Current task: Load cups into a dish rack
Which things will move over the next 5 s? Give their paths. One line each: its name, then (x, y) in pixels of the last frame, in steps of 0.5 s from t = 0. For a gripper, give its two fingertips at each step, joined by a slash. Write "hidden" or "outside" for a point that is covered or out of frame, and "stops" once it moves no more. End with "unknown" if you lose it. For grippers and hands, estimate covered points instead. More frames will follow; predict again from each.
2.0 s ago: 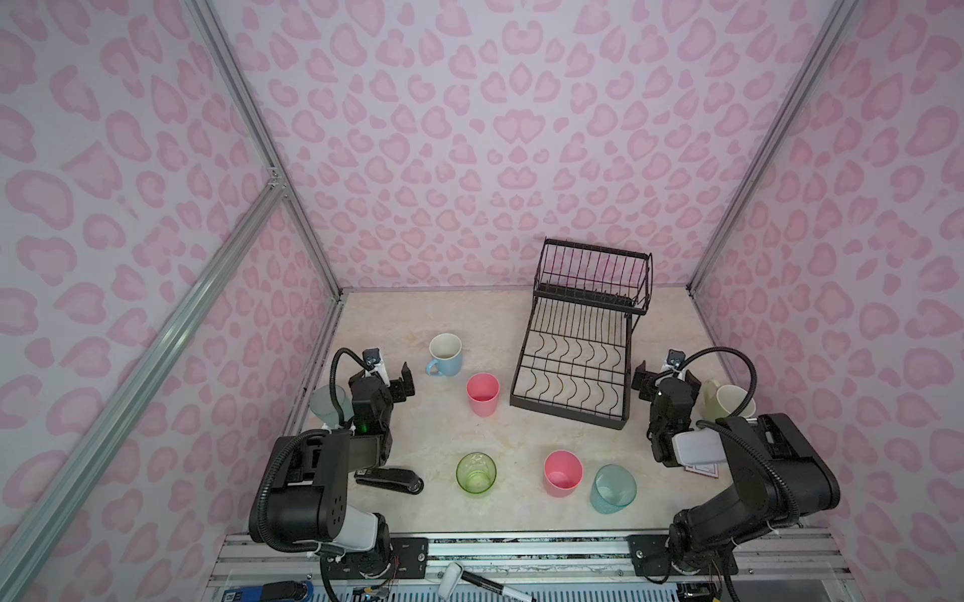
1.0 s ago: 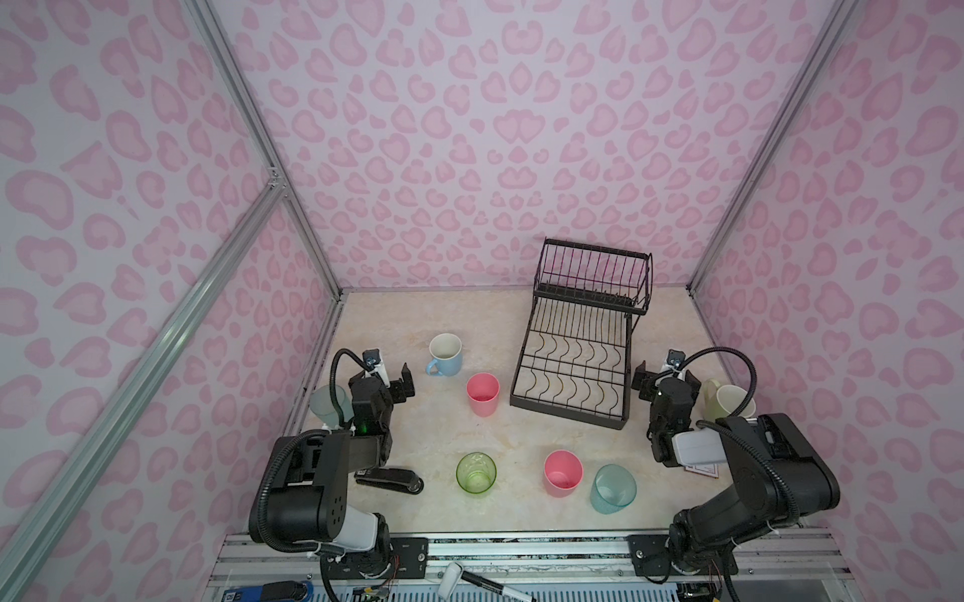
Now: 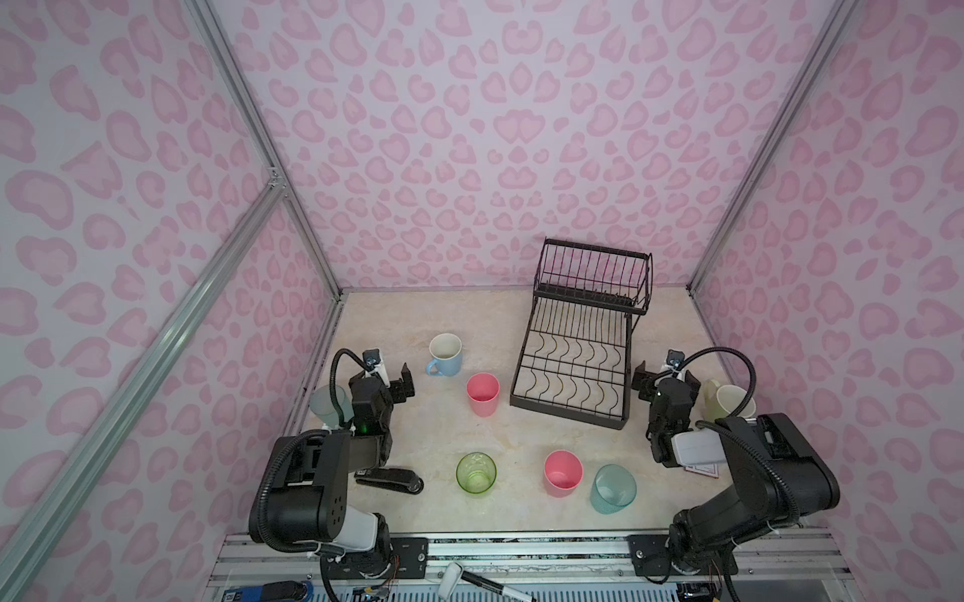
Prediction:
robot's left gripper: (369, 370)/(406, 366) (369, 370)/(406, 366) (361, 356)/(399, 349) (364, 342)/(402, 330) (390, 368)/(424, 358) (407, 361)/(442, 362) (421, 336)/(449, 344) (425, 337)/(445, 346) (427, 333)/(443, 340) (440, 337)/(446, 340) (445, 341)/(447, 342)
robot's right gripper: (645, 364)/(684, 372) (644, 366)/(684, 374) (652, 361)/(694, 373) (656, 352)/(699, 364) (613, 347)/(653, 352) (578, 373)/(612, 370) (559, 376)/(592, 365) (545, 383)/(577, 369) (537, 385)/(569, 369) (541, 383)/(573, 369) (544, 384)/(577, 371)

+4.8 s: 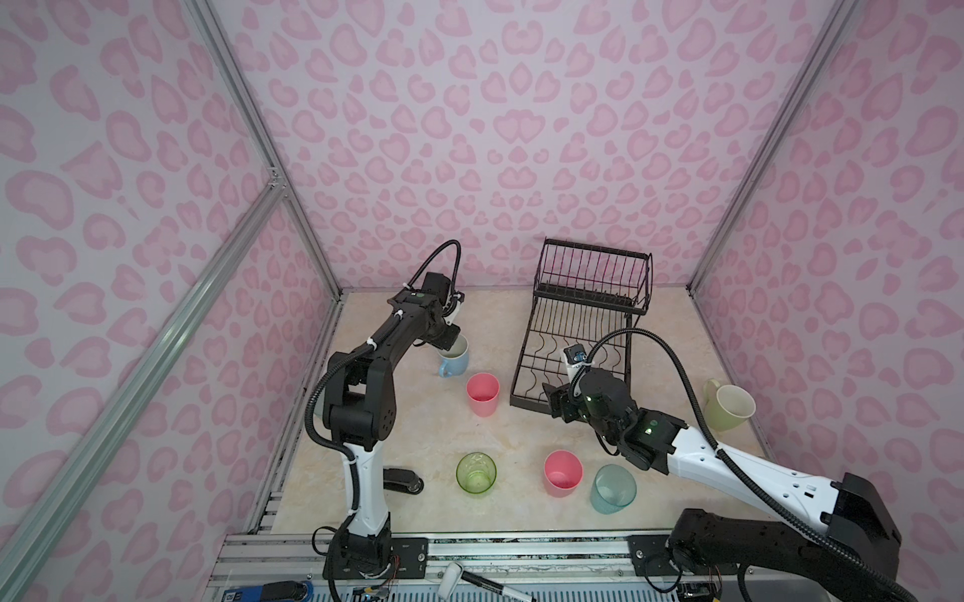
light blue mug: (453, 355) (451, 344) (454, 335) (465, 328) (477, 321) (481, 316) (487, 314) (493, 318) (497, 319) (500, 318) (516, 319)
robot's left gripper: (442, 340)/(447, 342) (441, 340)/(443, 341) (433, 327)/(435, 327) (444, 335)/(447, 334) (458, 327)/(459, 325) (468, 331)/(469, 329) (471, 328)/(472, 326) (477, 329)/(478, 328) (481, 331)/(482, 329) stops
robot's right gripper: (544, 385)/(576, 371) (546, 384)/(579, 371) (547, 380)/(581, 371) (540, 368)/(570, 368) (525, 351)/(542, 364) (528, 343)/(534, 360) (514, 331)/(516, 348) (508, 330)/(509, 342) (509, 330)/(509, 336) (514, 332)/(514, 334) (521, 331)/(522, 333)

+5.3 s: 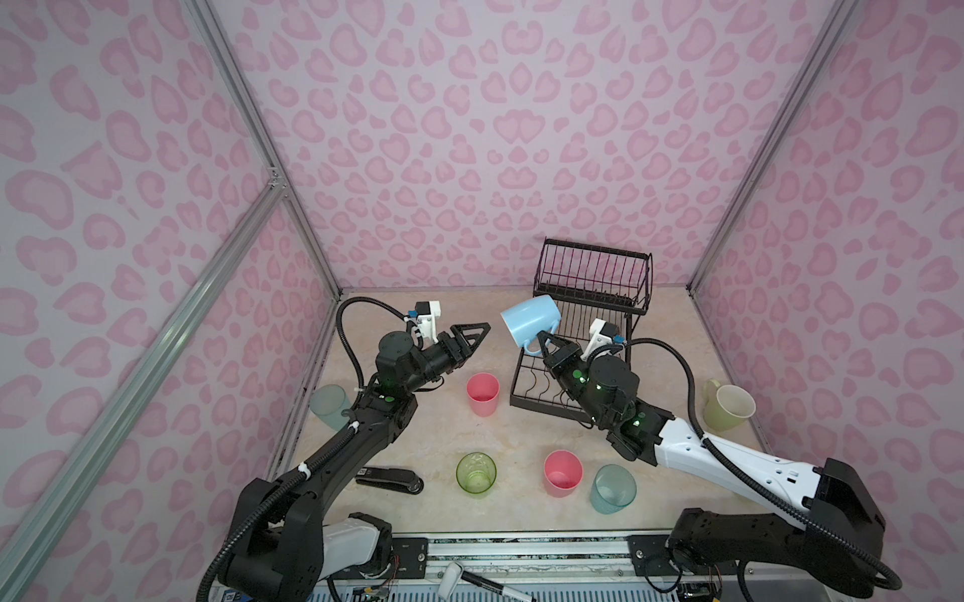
light blue mug: (530, 321) (562, 336) (583, 348) (595, 349) (604, 347) (608, 341) (610, 334) stops
robot's left gripper: (481, 337)/(489, 327) (474, 336)/(491, 324) (458, 335)/(485, 326) (452, 334)/(482, 328) (449, 333)/(480, 329) (449, 335)/(480, 331) stops
robot's right gripper: (541, 334)/(542, 335) (572, 348)/(574, 349) (591, 362)/(594, 363) (600, 362)/(603, 362) (606, 357)/(609, 358) (610, 349)/(613, 350) (609, 341)/(612, 342) (608, 340)/(610, 341) (608, 340)/(611, 340) (611, 343)/(614, 344) (609, 355)/(616, 358)

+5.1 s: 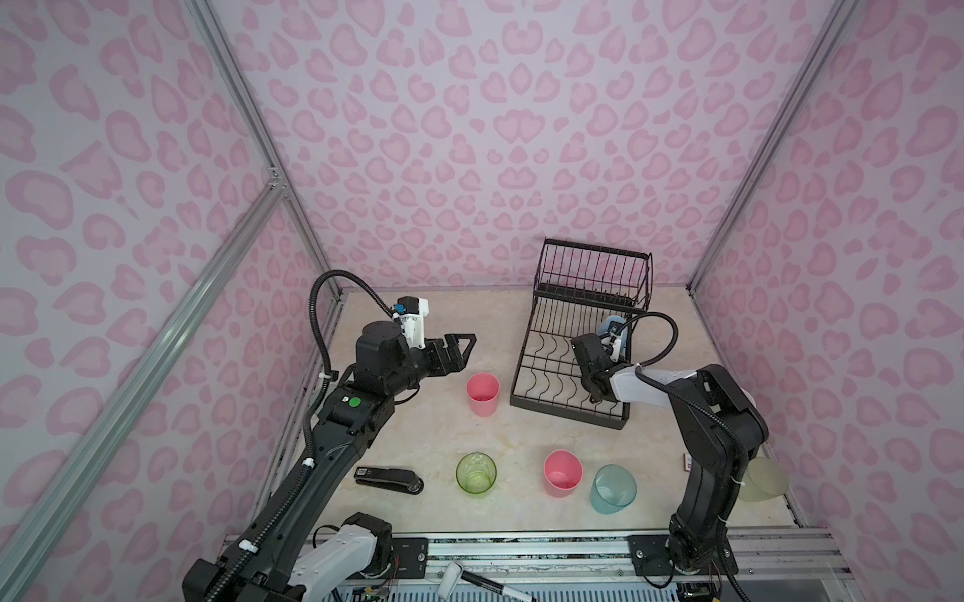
pink plastic cup: (484, 394) (484, 394) (484, 394) (484, 394) (484, 394) (484, 394) (484, 394) (483, 390) (482, 380) (488, 368) (499, 354)
robot's left gripper: (445, 341)/(475, 338) (444, 343)/(474, 339) (442, 347)/(473, 342) (430, 371)/(462, 363) (416, 387)/(447, 380) (420, 387)/(451, 381) (449, 380)/(475, 381) (460, 389)/(476, 391) (468, 384)/(470, 384) (466, 364)/(468, 364) (483, 358)/(485, 357)
robot's right gripper: (608, 354)/(616, 357) (608, 349)/(617, 352) (600, 349)/(623, 356) (597, 359)/(624, 366) (585, 359)/(613, 363) (584, 365)/(611, 366) (579, 378)/(606, 377) (577, 386)/(603, 385) (576, 386)/(602, 385) (563, 384)/(588, 384) (544, 355)/(565, 363)

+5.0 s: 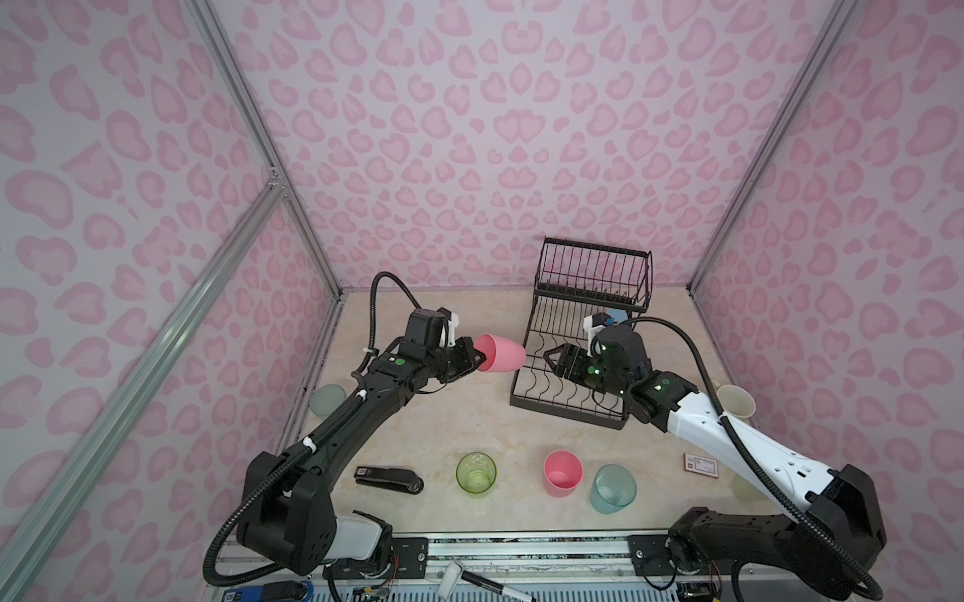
pink plastic cup: (499, 354) (510, 338) (515, 335) (519, 335) (525, 337) (533, 335) (558, 322) (591, 300) (621, 275) hidden hidden
robot's left gripper: (483, 358)/(485, 357) (498, 345)/(499, 344) (501, 338)/(502, 337) (507, 339)/(508, 338) (517, 341)/(518, 341) (514, 342)/(523, 335) (496, 333)/(515, 325) (472, 336)/(504, 335) (485, 345)/(516, 351) stops
robot's right gripper: (544, 355)/(565, 363) (546, 330)/(554, 351) (543, 325)/(545, 352) (542, 317)/(540, 344) (537, 314)/(533, 339) (539, 313)/(537, 335) (565, 294)/(577, 314) (613, 266)/(638, 281) (623, 241)/(652, 249) (625, 236)/(652, 242) (622, 248)/(648, 254)

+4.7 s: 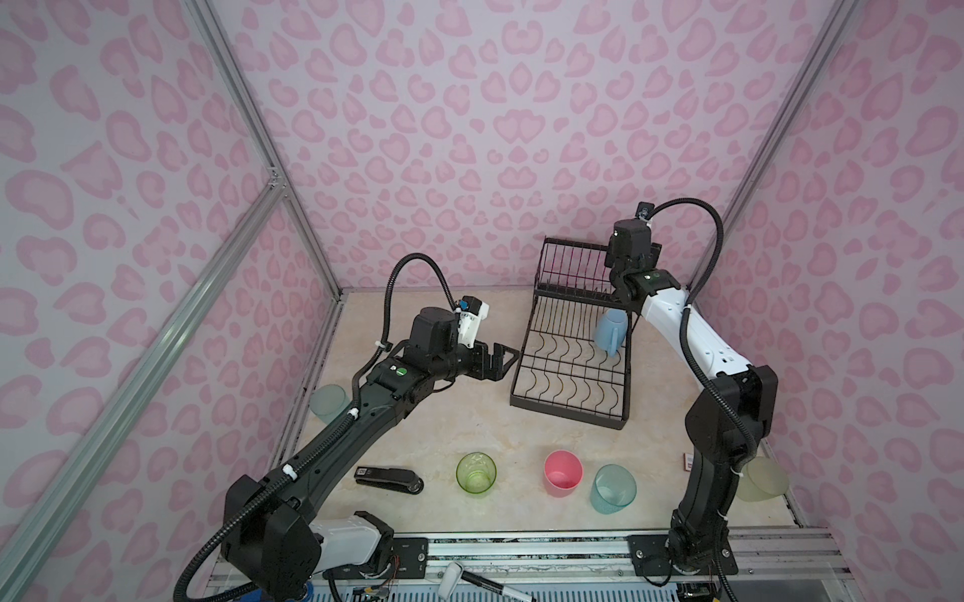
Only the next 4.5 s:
robot's left gripper: (488, 347)/(519, 355) (489, 347)/(519, 355) (489, 347)/(520, 355) (486, 346)/(518, 354) (482, 346)/(515, 353) (472, 355)/(504, 356) (451, 398)/(481, 398) (452, 445)/(480, 447) (449, 464)/(470, 465) (459, 470)/(467, 470)
robot's right gripper: (623, 240)/(649, 245) (624, 252)/(649, 258) (622, 251)/(653, 260) (632, 239)/(670, 250) (644, 239)/(684, 250) (639, 307)/(674, 314) (609, 351)/(641, 352) stops

